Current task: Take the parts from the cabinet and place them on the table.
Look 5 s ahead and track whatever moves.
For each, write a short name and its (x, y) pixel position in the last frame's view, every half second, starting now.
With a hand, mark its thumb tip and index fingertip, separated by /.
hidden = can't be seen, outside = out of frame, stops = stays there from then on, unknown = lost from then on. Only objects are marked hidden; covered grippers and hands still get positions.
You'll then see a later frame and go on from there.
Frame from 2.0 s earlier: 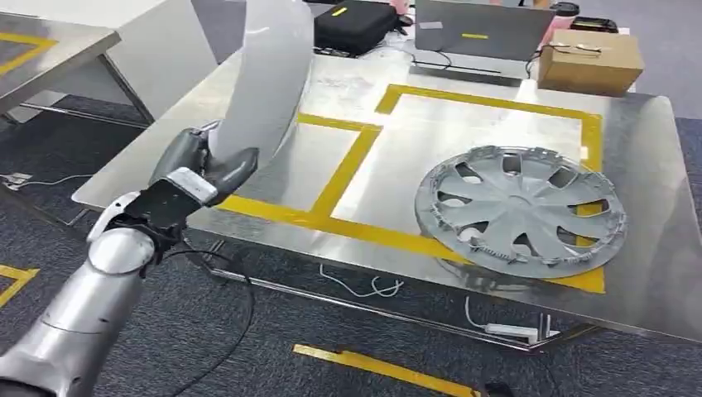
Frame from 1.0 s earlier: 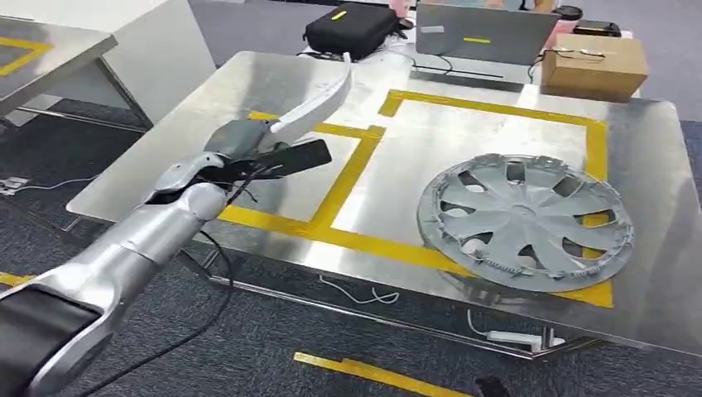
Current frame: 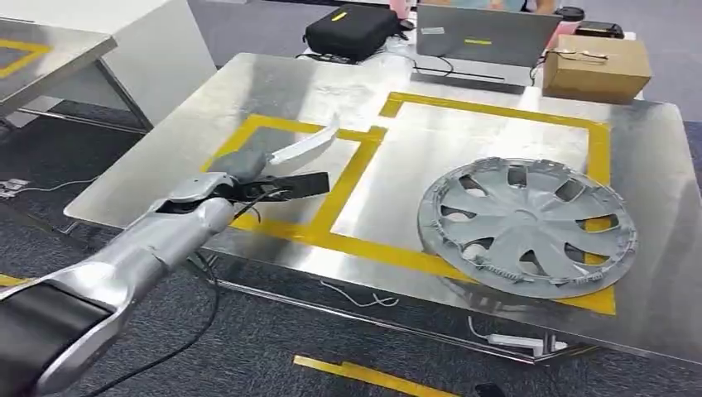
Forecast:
white curved plastic cover: (298, 148) (320, 181) (291, 179) (293, 160) (295, 142) (298, 125) (306, 104) (315, 86) (328, 71) (372, 70) (446, 71)
left robot hand: (275, 179)/(272, 155) (279, 195)/(295, 161) (260, 132)/(245, 105) (187, 134)/(198, 99) (125, 144)/(158, 102) (111, 182)/(143, 137) (103, 202)/(136, 155) (94, 209)/(129, 160) (90, 216)/(123, 165) (85, 222)/(119, 168) (80, 224)/(113, 167)

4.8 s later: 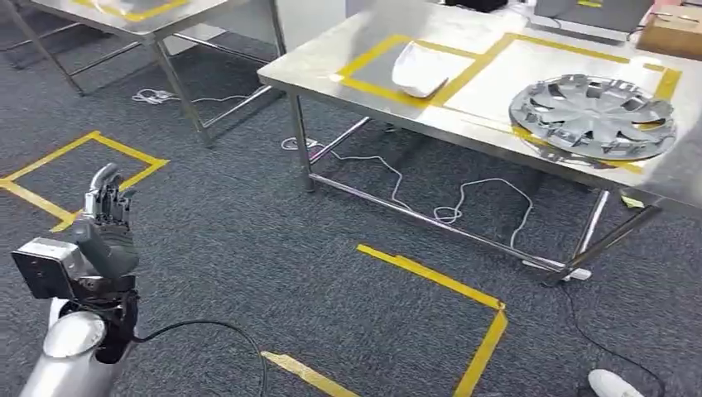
white curved plastic cover: (420, 70) (484, 71) (587, 91) (669, 106) hidden hidden hidden hidden hidden hidden hidden
left robot hand: (81, 224)/(114, 167) (78, 224)/(112, 167) (69, 222)/(98, 163) (63, 225)/(93, 166) (63, 223)/(93, 165) (61, 222)/(91, 164) (56, 222)/(87, 163) (59, 226)/(91, 166) (72, 225)/(104, 163) stops

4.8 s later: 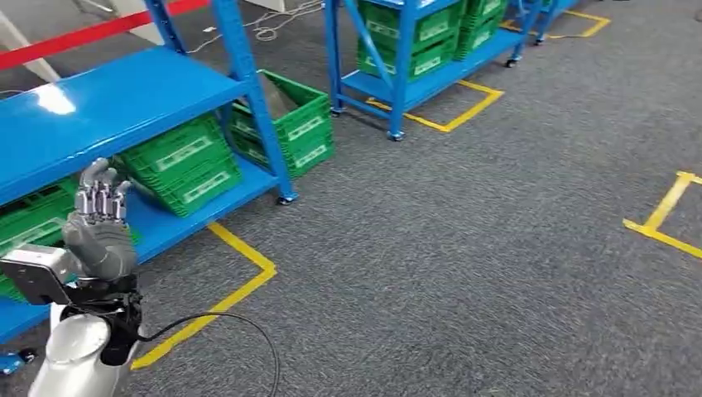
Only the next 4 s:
left robot hand: (72, 227)/(105, 161) (73, 227)/(105, 164) (75, 226)/(106, 165) (73, 226)/(104, 166) (65, 229)/(98, 169) (72, 221)/(98, 166) (175, 244)/(140, 199) (208, 293)/(166, 261) (218, 347)/(185, 328)

